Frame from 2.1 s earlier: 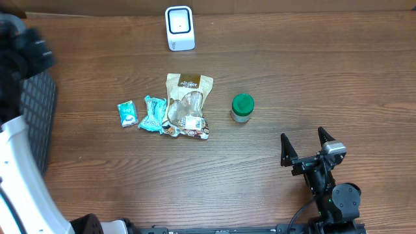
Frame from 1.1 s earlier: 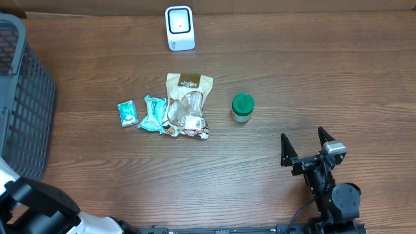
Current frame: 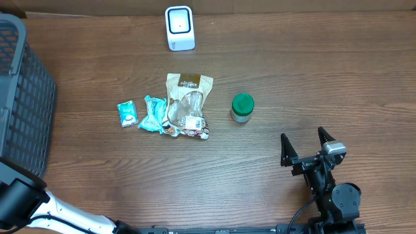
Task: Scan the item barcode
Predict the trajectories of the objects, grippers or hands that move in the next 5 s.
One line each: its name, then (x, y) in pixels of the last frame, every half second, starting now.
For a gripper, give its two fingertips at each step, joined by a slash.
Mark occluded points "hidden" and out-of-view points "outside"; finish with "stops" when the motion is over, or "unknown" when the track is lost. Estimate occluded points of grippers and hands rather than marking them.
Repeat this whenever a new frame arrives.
beige and brown snack pouch: (187, 106) (187, 106) (187, 106) (187, 106) (187, 106) (187, 106) (187, 106) (187, 106) (187, 106) (191, 106) (205, 106)
long teal wrapper: (153, 114) (153, 114) (153, 114) (153, 114) (153, 114) (153, 114) (153, 114) (153, 114) (153, 114) (159, 116) (176, 121)
small teal tissue pack: (127, 113) (127, 113) (127, 113) (127, 113) (127, 113) (127, 113) (127, 113) (128, 113) (128, 113) (138, 113) (160, 115)
small orange packet: hidden hidden hidden hidden hidden hidden (109, 90) (119, 118) (108, 117) (120, 116) (137, 121)
robot's left gripper: outside outside outside outside outside (20, 48)/(23, 47) (123, 107)/(125, 107) (119, 109)/(121, 109) (104, 115)/(106, 114) (121, 108)/(122, 108) (141, 114)/(151, 113)

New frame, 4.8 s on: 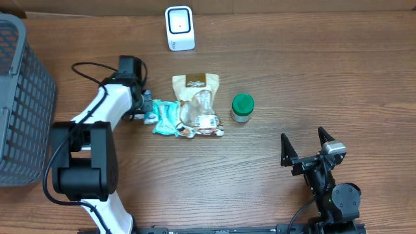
beige and brown snack pouch: (198, 105) (213, 106) stops
long teal wrapper: (167, 118) (184, 123) stops
small teal tissue pack: (151, 112) (169, 118) stops
small orange packet: (136, 114) (138, 128) stops
robot's left gripper: (139, 108)/(141, 108) (131, 124)/(160, 120) (114, 92)/(148, 85) (107, 95)/(142, 90) (71, 103)/(106, 97) (47, 99)/(84, 94) stops
robot's right gripper: (282, 138)/(315, 129) (282, 138)/(315, 129) (282, 138)/(315, 129) (282, 138)/(315, 129) (281, 138)/(314, 129) (274, 144)/(303, 133) (281, 137)/(313, 125) (279, 107)/(312, 104) (260, 84)/(290, 84) (249, 84)/(276, 87) (235, 93)/(258, 102)

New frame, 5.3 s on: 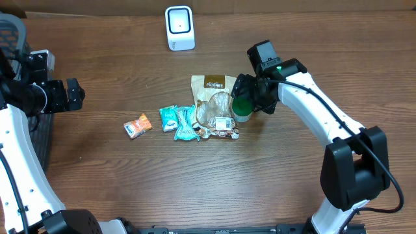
green-lidded jar: (242, 108) (242, 108) (243, 109) (247, 109) (254, 109) (254, 109) (254, 109) (256, 106) (248, 107) (248, 110) (249, 112)
robot's right gripper: (233, 96)/(256, 106) (231, 106)/(250, 112) (234, 111)/(250, 108) (246, 115)/(258, 104) (234, 95)/(265, 88) (241, 100)/(264, 107) (247, 107)/(262, 110) (250, 108)/(262, 99) (246, 114)/(248, 99) (249, 112)/(250, 98) (249, 117)/(250, 103)

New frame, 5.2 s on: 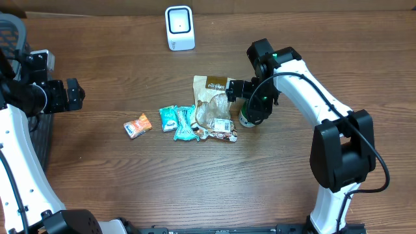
green-lidded jar: (250, 112) (251, 114) (251, 114) (251, 114) (251, 114) (251, 114) (252, 115) (216, 101) (192, 77) (194, 56) (184, 11)
robot's right gripper: (249, 118)/(250, 103) (249, 127)/(252, 101) (230, 96)/(255, 83) (243, 98)/(272, 94) (239, 113)/(267, 107) (242, 114)/(262, 110) (243, 114)/(258, 110) (215, 100)/(224, 94) (199, 83)/(202, 75) (200, 64)/(207, 59) (184, 24)/(197, 10)

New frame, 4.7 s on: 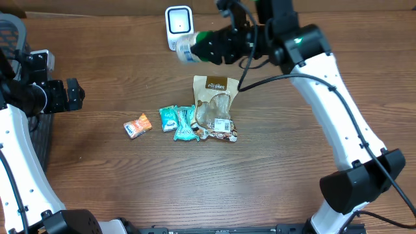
green-lidded jar: (194, 47) (183, 10) (181, 8) (191, 5) (189, 5) (182, 8) (179, 4) (242, 64) (294, 98) (302, 107) (305, 109)
robot's right gripper: (196, 52)/(208, 44) (181, 22)/(191, 6) (181, 21)/(187, 7) (192, 15)/(195, 2) (189, 17)/(192, 3) (182, 20)/(185, 6) (180, 15)/(192, 0) (239, 69)/(256, 64) (288, 92)/(304, 93) (296, 104)/(313, 106) (288, 86)/(318, 91)

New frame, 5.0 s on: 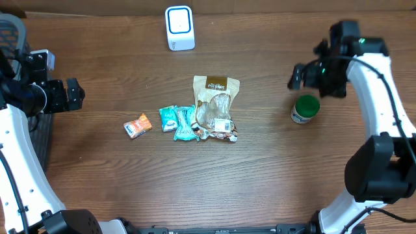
beige and brown snack pouch: (215, 109) (215, 109) (215, 109) (216, 109) (217, 106) (224, 97) (238, 88) (238, 88) (234, 94) (229, 102) (228, 102)
robot's left gripper: (48, 98)/(84, 93) (48, 99)/(84, 93) (48, 99)/(84, 93) (53, 101)/(85, 86) (86, 84)/(119, 77) (122, 73)/(154, 74) (180, 67)/(201, 74) (219, 72)/(219, 72) (218, 102)/(218, 102) (211, 128)/(211, 128) (212, 100)/(212, 100)
robot's right gripper: (288, 86)/(318, 91) (241, 75)/(259, 78) (196, 114)/(199, 114) (198, 125)/(202, 125) (201, 129)/(205, 129) (236, 119)/(243, 121) (256, 95)/(265, 97) (258, 65)/(271, 66) (259, 71)/(273, 73) (255, 83)/(269, 86) (243, 96)/(256, 100)

